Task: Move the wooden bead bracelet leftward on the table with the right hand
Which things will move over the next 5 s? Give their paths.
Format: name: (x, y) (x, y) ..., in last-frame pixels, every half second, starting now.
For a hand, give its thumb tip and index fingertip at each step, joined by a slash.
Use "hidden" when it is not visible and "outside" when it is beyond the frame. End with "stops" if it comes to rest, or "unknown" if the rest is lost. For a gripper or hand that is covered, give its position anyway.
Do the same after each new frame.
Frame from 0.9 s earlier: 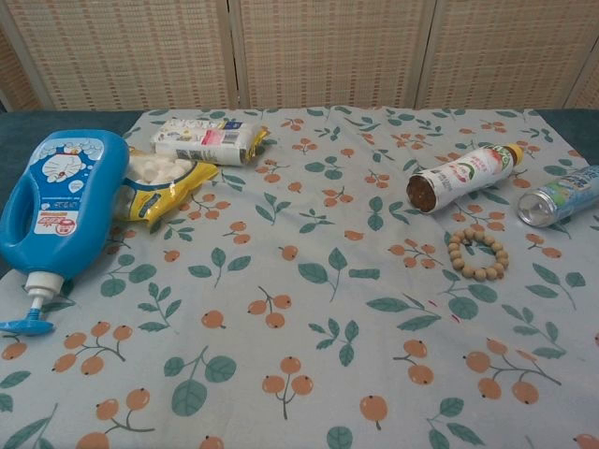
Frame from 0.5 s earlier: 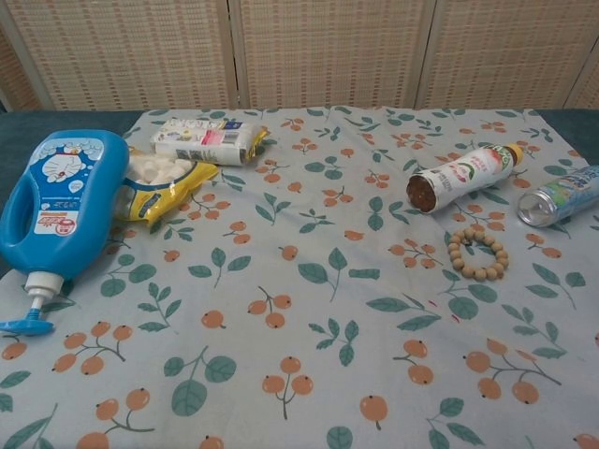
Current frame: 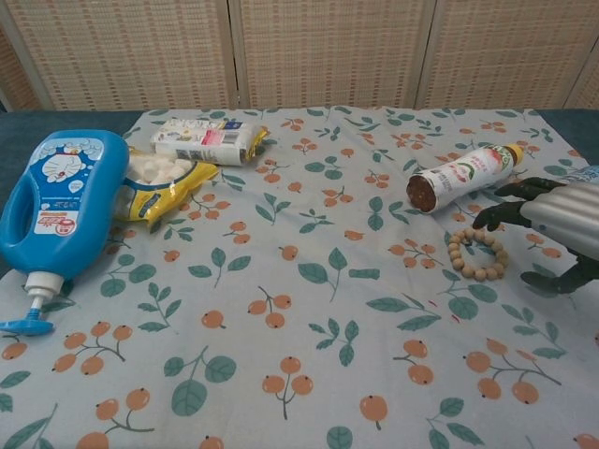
wooden bead bracelet: (478, 254) (478, 254) (496, 258) (472, 264) (440, 204) (432, 197) (439, 224) (427, 238) (424, 239) (421, 243) (415, 247)
right robot hand: (522, 276)/(475, 226) (509, 286)/(482, 260) (497, 285)/(492, 269) (464, 256)/(472, 245) (442, 175)/(449, 185) (450, 153)/(437, 172) (467, 170)/(429, 192) (451, 194)/(410, 208) (444, 213)/(402, 210) (443, 226)/(385, 217) (438, 210)/(379, 220)

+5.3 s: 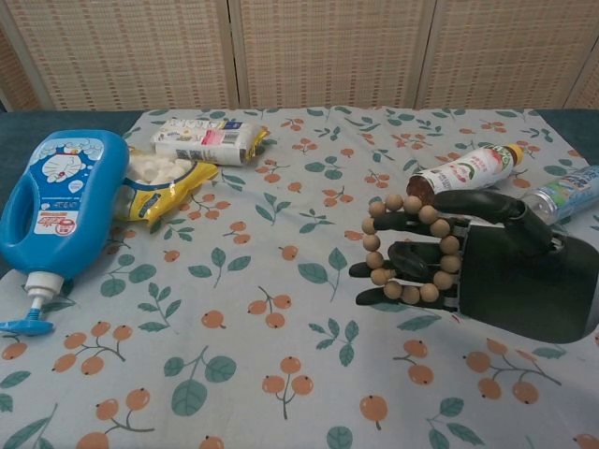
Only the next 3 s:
wooden bead bracelet: (411, 250) (408, 255) (416, 246) (435, 228) (472, 217) (495, 233) (495, 257)
right robot hand: (435, 200)/(375, 223) (428, 231)/(375, 233) (434, 237)/(371, 227) (450, 232)/(385, 234) (490, 234)/(458, 244) (525, 252)/(505, 238) (537, 277)/(497, 228)

